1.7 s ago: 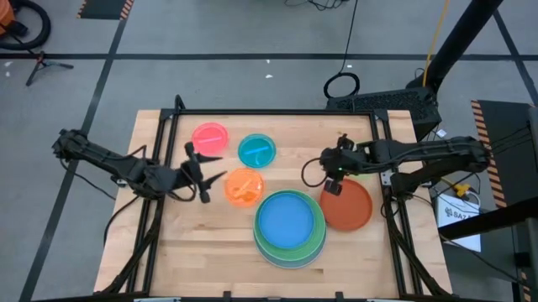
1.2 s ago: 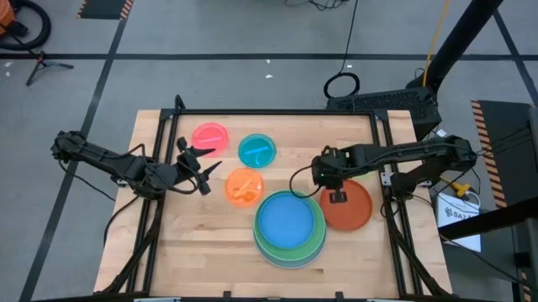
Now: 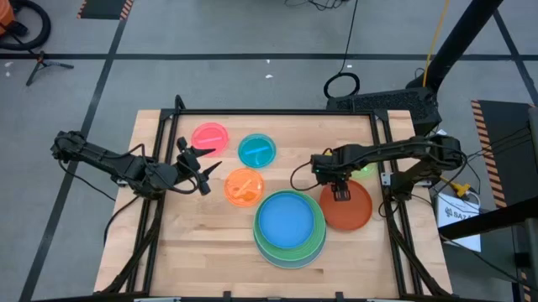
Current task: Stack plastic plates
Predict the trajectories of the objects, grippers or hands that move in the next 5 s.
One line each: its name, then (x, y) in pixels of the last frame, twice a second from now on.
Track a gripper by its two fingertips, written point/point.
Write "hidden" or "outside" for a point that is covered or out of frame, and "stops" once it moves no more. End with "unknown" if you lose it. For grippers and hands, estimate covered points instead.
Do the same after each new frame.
red-brown plate: (346, 205) (346, 205) (342, 197) (339, 188) (327, 186) (303, 193) (291, 203) (287, 215) (285, 219) stops
robot's left gripper: (216, 150)/(222, 161) (216, 149)/(222, 161) (216, 149)/(222, 161) (216, 149)/(222, 161) (216, 149)/(222, 161) (216, 149)/(222, 161) (216, 149)/(222, 161) (216, 149)/(222, 161) (216, 150)/(222, 161) (216, 149)/(223, 160) (230, 148)/(236, 157)
robot's right gripper: (335, 187)/(334, 178) (335, 186)/(334, 180) (341, 184)/(341, 184) (343, 168)/(343, 168) (331, 160)/(331, 160) (310, 168)/(310, 168) (302, 188)/(302, 188) (297, 192)/(298, 189) (295, 189)/(297, 184) (287, 188)/(287, 182) (299, 185)/(299, 179)

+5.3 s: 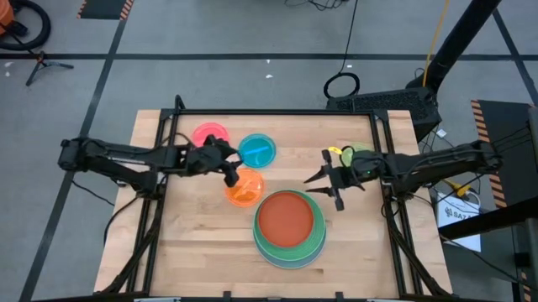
robot's left gripper: (238, 151)/(244, 160) (244, 141)/(249, 150) (248, 139)/(249, 148) (249, 131)/(252, 140) (250, 129)/(253, 138) (248, 136)/(251, 144) (248, 138)/(250, 145) (248, 140)/(250, 143) (246, 140)/(248, 143) (246, 134)/(249, 137) (244, 138)/(247, 140)

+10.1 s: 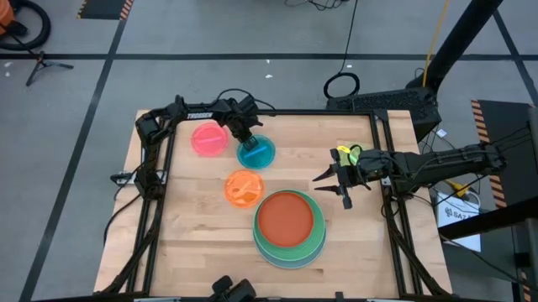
translucent teal plate: (256, 152) (263, 166) (271, 181) (277, 196) (280, 210) (282, 214) (282, 215) (282, 214) (282, 214) (282, 214) (285, 222)
robot's left gripper: (247, 140)/(247, 140) (248, 127)/(248, 127) (260, 150)/(260, 150) (269, 176)/(269, 176) (271, 190)/(271, 190) (275, 195)/(275, 195) (274, 195)/(274, 195) (274, 195)/(274, 195) (274, 195)/(274, 196) (273, 195)/(274, 196) (266, 191)/(268, 197)

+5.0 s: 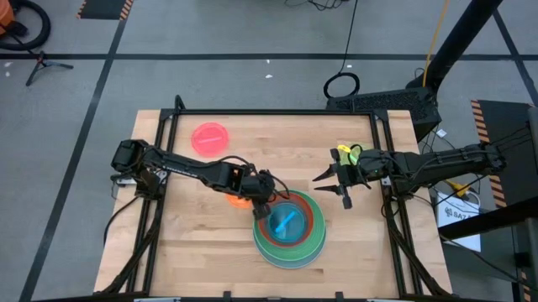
robot's left gripper: (266, 191)/(268, 197) (244, 182)/(244, 189) (236, 170)/(237, 177) (238, 171)/(238, 177) (238, 166)/(239, 172) (235, 167)/(236, 173) (233, 165)/(235, 172) (228, 166)/(231, 171) (226, 161)/(232, 171) (229, 167)/(234, 178) (231, 171)/(235, 182)

